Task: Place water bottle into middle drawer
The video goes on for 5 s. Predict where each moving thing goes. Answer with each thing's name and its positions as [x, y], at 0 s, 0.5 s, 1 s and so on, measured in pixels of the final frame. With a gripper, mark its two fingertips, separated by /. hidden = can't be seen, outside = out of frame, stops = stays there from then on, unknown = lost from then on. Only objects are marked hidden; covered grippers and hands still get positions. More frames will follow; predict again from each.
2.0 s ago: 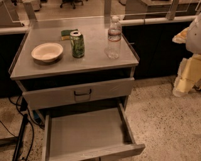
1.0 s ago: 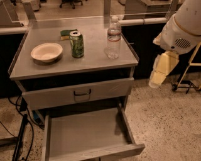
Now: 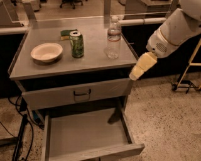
clear plastic water bottle: [114, 38] [114, 38] [114, 38] [114, 38] [114, 38] [114, 38] [114, 38] [114, 38] [115, 36] [115, 35] [115, 34]
robot gripper with yellow fingers: [132, 78]/[147, 48] [127, 75]/[144, 49] [127, 75]/[144, 49] [118, 63]/[134, 41] [112, 50]/[126, 30] [110, 42]/[121, 24] [108, 40]/[117, 23] [107, 40]/[116, 24] [109, 40]/[114, 29] [111, 39]/[114, 32] [111, 38]/[114, 31]

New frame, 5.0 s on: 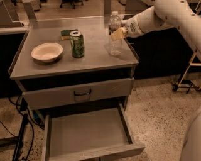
clear plastic water bottle: [115, 34] [116, 28] [119, 27] [124, 29] [128, 30] [130, 41] [133, 51] [131, 59] [127, 81] [122, 92] [117, 103]
robot gripper with yellow fingers: [111, 38]/[114, 31] [112, 33]/[114, 27] [115, 33]/[117, 26] [119, 35]/[121, 27] [123, 36]/[125, 28] [126, 46]/[128, 38] [128, 56]/[130, 47] [127, 64]/[128, 55] [123, 86]/[125, 77] [118, 96]/[120, 88] [113, 107]/[115, 99]

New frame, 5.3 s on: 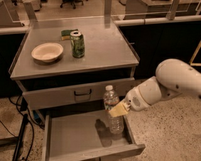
clear plastic water bottle: [113, 111] [109, 117] [104, 121] [99, 123] [98, 126] [96, 130] [96, 132] [95, 133] [95, 134] [95, 136] [95, 137]
robot gripper with yellow fingers: [110, 114]/[111, 106] [106, 119]/[108, 112] [101, 123]/[103, 116] [96, 126]/[98, 119] [95, 128]/[97, 121] [93, 130]/[95, 125] [93, 132]/[96, 128] [93, 133]/[96, 130] [93, 134]/[97, 132] [92, 136]/[97, 134] [92, 137]/[97, 136]

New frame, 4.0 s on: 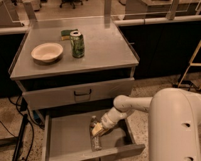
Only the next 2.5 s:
clear plastic water bottle: [95, 134] [95, 136] [95, 137] stops
robot gripper with yellow fingers: [93, 134]/[97, 132] [92, 136]/[97, 134] [92, 137]/[97, 136] [90, 138]/[97, 137] [88, 136]/[97, 137] [85, 135]/[98, 137]

